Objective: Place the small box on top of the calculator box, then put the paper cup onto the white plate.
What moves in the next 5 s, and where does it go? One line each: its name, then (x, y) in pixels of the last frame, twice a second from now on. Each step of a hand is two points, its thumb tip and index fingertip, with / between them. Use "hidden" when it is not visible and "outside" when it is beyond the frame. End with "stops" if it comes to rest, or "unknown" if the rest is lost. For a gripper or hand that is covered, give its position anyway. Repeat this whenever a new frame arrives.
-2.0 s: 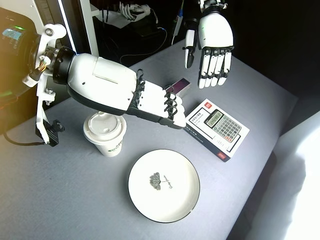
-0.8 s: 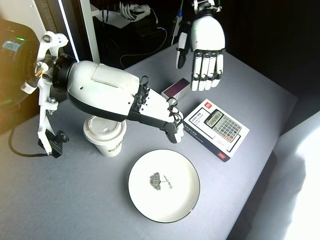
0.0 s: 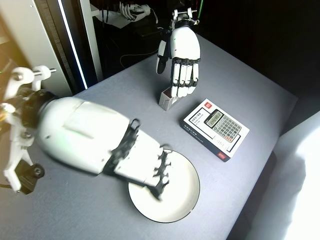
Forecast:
small white and maroon box: (175, 94) (175, 94) (174, 94) (173, 92) (172, 90) (171, 89) (183, 94) (203, 106) (210, 113) (213, 117) (212, 117)
left robot hand: (118, 140)/(164, 165) (102, 133)/(149, 160) (97, 129)/(146, 154) (94, 129)/(143, 154) (93, 130)/(141, 156) (104, 132)/(144, 159) (106, 135)/(144, 161) (106, 136)/(141, 160) (102, 135)/(137, 160) (99, 132)/(132, 159) (93, 128)/(127, 158)
right robot hand: (159, 73)/(174, 97) (161, 79)/(175, 101) (161, 82)/(174, 105) (161, 86)/(173, 108) (165, 88)/(172, 106) (166, 88)/(175, 101) (178, 91)/(187, 104) (198, 102)/(207, 116) (204, 107)/(214, 123) (207, 111)/(217, 127) (204, 110)/(220, 130)

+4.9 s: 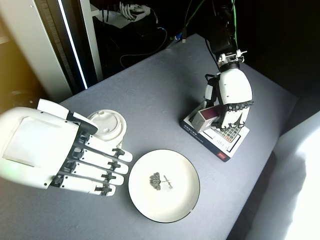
left robot hand: (97, 130)/(131, 157) (79, 122)/(111, 160) (76, 117)/(105, 165) (73, 112)/(99, 169) (72, 109)/(95, 173) (79, 111)/(101, 172) (85, 113)/(108, 170) (93, 108)/(118, 162) (98, 109)/(123, 161) (100, 110)/(125, 163) (102, 112)/(128, 164)
right robot hand: (206, 110)/(219, 128) (197, 113)/(222, 137) (189, 98)/(212, 123) (181, 83)/(202, 108) (172, 70)/(192, 96) (163, 66)/(177, 92) (155, 62)/(165, 88) (153, 61)/(162, 88) stops

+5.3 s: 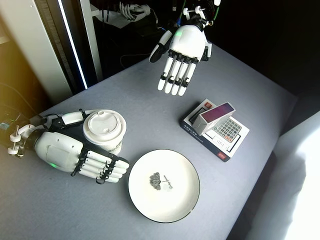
left robot hand: (103, 113)/(129, 164) (104, 112)/(130, 162) (105, 110)/(131, 158) (103, 115)/(131, 160) (102, 119)/(131, 160) (102, 120)/(132, 157) (102, 121)/(132, 154) (102, 121)/(131, 151) (102, 122)/(131, 151) (102, 122)/(131, 151) (105, 123)/(130, 146)
right robot hand: (151, 62)/(160, 90) (151, 62)/(160, 90) (151, 62)/(160, 90) (153, 63)/(160, 90) (154, 64)/(160, 90) (154, 65)/(160, 90) (155, 65)/(161, 90) (155, 65)/(161, 90) (156, 65)/(161, 91) stops

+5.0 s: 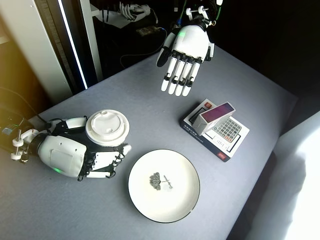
white paper cup with lid: (107, 134) (111, 132) (120, 129) (138, 138) (160, 157) (172, 162) (177, 163) (177, 162) (176, 164) (174, 167) (174, 169)
left robot hand: (105, 123)/(130, 146) (108, 122)/(132, 143) (116, 119)/(144, 141) (132, 126)/(160, 153) (155, 143)/(178, 175) (168, 149)/(187, 179) (173, 150)/(192, 181) (174, 149)/(192, 180) (173, 151)/(190, 182) (171, 154)/(188, 186) (171, 155)/(187, 189)
right robot hand: (158, 66)/(163, 91) (158, 65)/(163, 91) (157, 65)/(163, 91) (158, 66)/(163, 91) (158, 67)/(163, 91) (155, 66)/(159, 91) (151, 65)/(153, 90) (146, 64)/(147, 89) stops

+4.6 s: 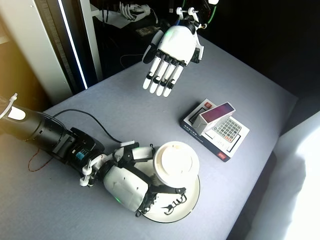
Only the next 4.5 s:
white paper cup with lid: (174, 167) (174, 169) (174, 169) (174, 170) (174, 170) (172, 173) (169, 175) (168, 176) stops
left robot hand: (171, 154)/(187, 187) (171, 155)/(186, 189) (171, 155)/(186, 189) (171, 156)/(186, 190) (172, 155)/(187, 193) (172, 146)/(190, 208) (173, 138)/(192, 223) (160, 125)/(186, 215) (144, 112)/(178, 200) (131, 101)/(171, 188)

